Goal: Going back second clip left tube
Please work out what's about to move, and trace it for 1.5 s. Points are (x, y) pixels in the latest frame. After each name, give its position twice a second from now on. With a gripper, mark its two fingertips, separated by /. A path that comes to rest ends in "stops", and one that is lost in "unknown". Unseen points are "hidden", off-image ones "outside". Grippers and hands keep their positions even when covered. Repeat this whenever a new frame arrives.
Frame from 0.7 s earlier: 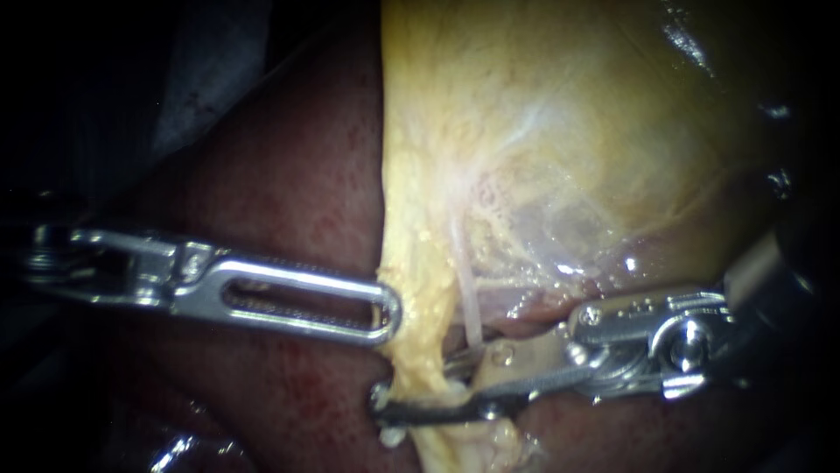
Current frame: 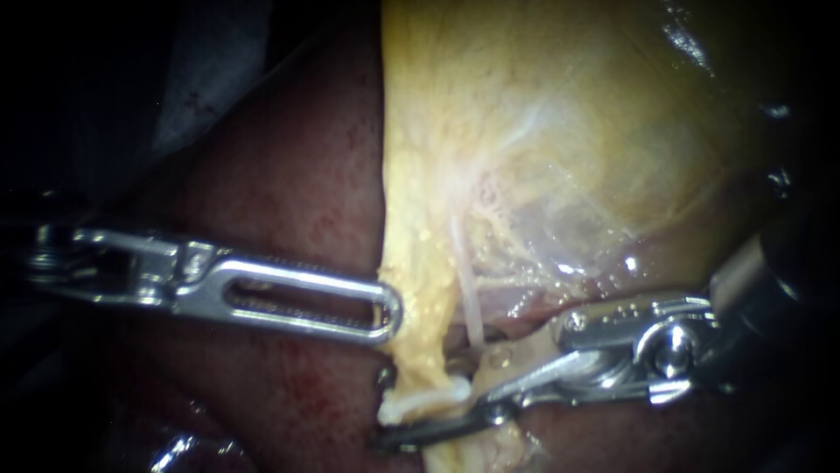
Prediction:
right gripper: (371, 443)/(379, 377) (411, 432)/(418, 355) (484, 410)/(487, 332) (613, 342)/(608, 261)

